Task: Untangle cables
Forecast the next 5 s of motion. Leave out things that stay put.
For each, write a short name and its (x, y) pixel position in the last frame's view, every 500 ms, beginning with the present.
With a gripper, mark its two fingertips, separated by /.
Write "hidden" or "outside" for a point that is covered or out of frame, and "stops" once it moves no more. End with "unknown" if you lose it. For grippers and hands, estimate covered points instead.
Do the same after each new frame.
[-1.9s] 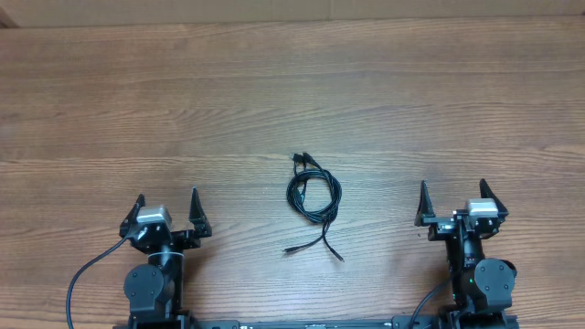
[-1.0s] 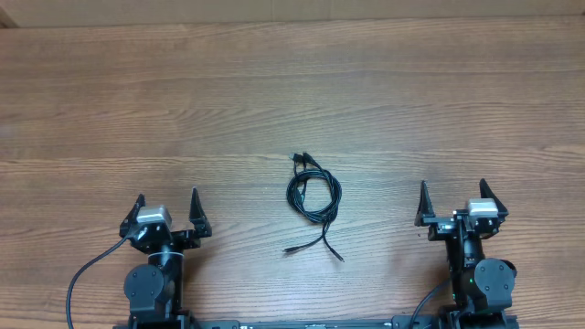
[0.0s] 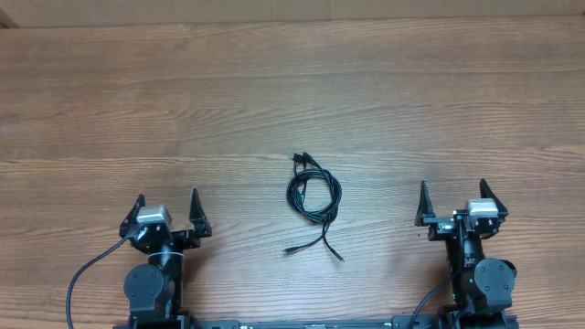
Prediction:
robot's left gripper: (146, 196)/(195, 190) (146, 196)/(195, 190) (142, 189)/(192, 184) (119, 179)/(181, 180) (110, 155)/(177, 155) (153, 181)/(212, 193) (174, 181)/(222, 180) (201, 193)/(240, 185) (221, 188)/(262, 186) (221, 181)/(262, 180) (221, 179)/(262, 178)
robot's right gripper: (426, 183)/(479, 180) (426, 183)/(479, 180) (436, 176)/(492, 176) (457, 169)/(526, 160) (461, 185)/(530, 168) (444, 225)/(504, 195) (431, 205)/(487, 188) (393, 156)/(434, 165) (337, 169)/(373, 161) (326, 175)/(362, 163) (326, 186)/(361, 176)

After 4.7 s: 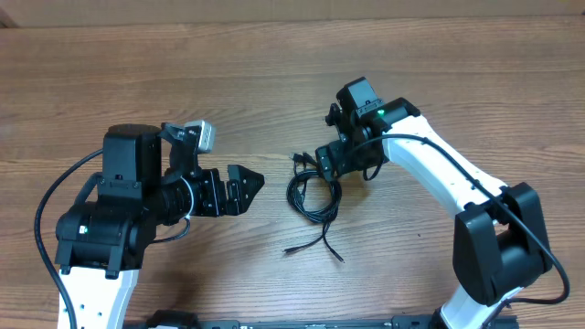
black cable bundle: (314, 198) (311, 200) (308, 202) (305, 204) (305, 187) (295, 156) (283, 132) (271, 133) (260, 149) (259, 160) (262, 163)
robot's left gripper: (221, 180)/(262, 179) (223, 177)/(264, 177) (229, 178)/(268, 179) (230, 177)/(268, 178) (227, 177)/(266, 178) (221, 195)/(262, 192) (215, 188)/(258, 197) (210, 199)/(244, 177) (216, 191)/(234, 170) (227, 179)/(243, 154) (252, 178)/(263, 164)
robot's right gripper: (322, 172)/(358, 160) (325, 193)/(355, 185) (330, 201)/(332, 201) (327, 197)/(327, 197) (321, 170)/(321, 170) (312, 141)/(312, 141) (301, 119)/(301, 119) (295, 121)/(295, 121) (288, 134)/(288, 134) (279, 149)/(280, 149) (269, 139)/(269, 139)

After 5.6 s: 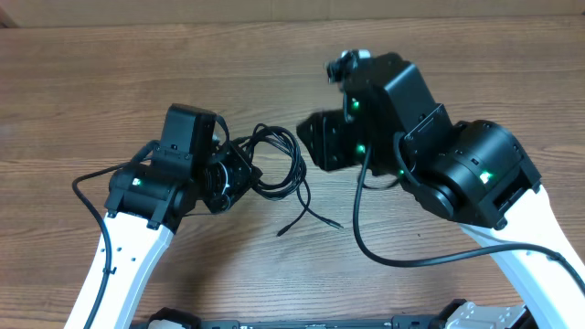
black cable bundle: (273, 167) (305, 145) (309, 153) (316, 151) (322, 143) (324, 148) (317, 158) (301, 159) (294, 140) (287, 134) (284, 134)
robot's left gripper: (258, 174)/(259, 173) (292, 139)/(294, 139) (300, 144)/(301, 144) (302, 152)/(303, 152) (307, 150)/(308, 151) (307, 153)/(309, 154) (288, 175)/(290, 175) (283, 169)/(285, 169) (276, 142)/(279, 143) (274, 130)/(277, 131) (273, 131)/(276, 132)
robot's right gripper: (307, 137)/(331, 133) (321, 159)/(346, 153) (336, 153)/(336, 153) (356, 135)/(357, 135) (379, 120)/(379, 120) (396, 109)/(408, 109) (489, 71)/(527, 80) (420, 103)/(471, 107) (342, 135)/(379, 139) (312, 162)/(347, 164) (299, 153)/(332, 156)

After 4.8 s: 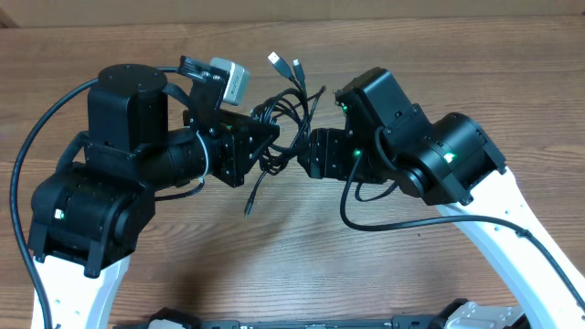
black cable bundle: (283, 131) (286, 139) (289, 137) (288, 138) (292, 138) (295, 146) (272, 156) (259, 166) (256, 161) (261, 154) (263, 150)
robot's left gripper: (273, 129)/(277, 130) (273, 132)/(276, 133) (273, 127)/(277, 128) (274, 123)/(277, 124) (268, 131)/(271, 131) (260, 133)/(263, 134) (253, 135)/(258, 137) (231, 142)/(234, 141) (244, 120)/(245, 119) (251, 115)/(252, 114) (252, 117)/(253, 116)
robot's right gripper: (303, 159)/(337, 162) (299, 150)/(329, 154) (309, 152)/(320, 154) (313, 157)/(314, 157) (328, 144)/(328, 144) (407, 136)/(407, 136) (381, 135)/(412, 139) (304, 187)/(318, 161) (282, 207)/(286, 182) (280, 197)/(285, 170) (283, 178)/(293, 152)

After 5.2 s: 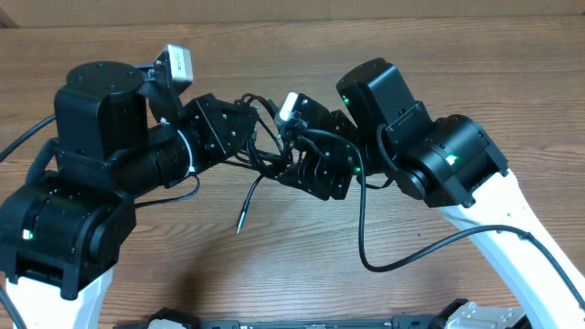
black cable bundle: (262, 148) (257, 147) (251, 146) (272, 174) (279, 227) (294, 232) (294, 232) (294, 232) (294, 232) (296, 228) (287, 203)
robot's left gripper: (252, 115)/(253, 114) (250, 111)/(251, 110) (251, 112)/(253, 111) (249, 126)/(254, 123) (243, 126)/(252, 126) (226, 165)/(247, 164) (253, 212)/(272, 211) (266, 241)/(275, 241) (260, 264)/(268, 263) (266, 261)/(266, 261) (272, 205)/(272, 205)
robot's right gripper: (284, 178)/(295, 150) (285, 158)/(285, 157) (284, 134)/(284, 134) (299, 125)/(329, 110) (295, 144)/(331, 132) (310, 153)/(348, 141) (334, 130)/(390, 122) (346, 123)/(402, 121) (345, 125)/(401, 123) (343, 126)/(399, 124) (336, 152)/(389, 145)

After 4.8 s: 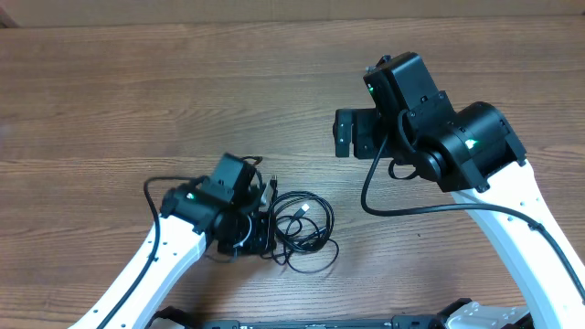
black cable bundle: (298, 226) (271, 169) (265, 163) (260, 154) (256, 141) (257, 147) (263, 142) (268, 147) (275, 148) (289, 133) (297, 133)
robot's left gripper: (274, 246)/(274, 246) (249, 164)/(249, 164) (238, 124)/(238, 124) (235, 79)/(235, 79) (230, 51)/(230, 51) (235, 45)/(235, 45) (242, 44)/(242, 44) (252, 51)/(252, 51) (257, 52)/(257, 52) (260, 54)/(261, 54) (264, 52)/(265, 52)
robot's right gripper: (339, 133)/(394, 130) (338, 167)/(391, 157) (326, 168)/(377, 157) (319, 161)/(368, 150) (287, 157)/(328, 139) (277, 193)/(293, 166) (266, 189)/(277, 157) (267, 141)/(299, 114) (274, 129)/(314, 111) (290, 119)/(310, 113) (327, 118)/(337, 117)

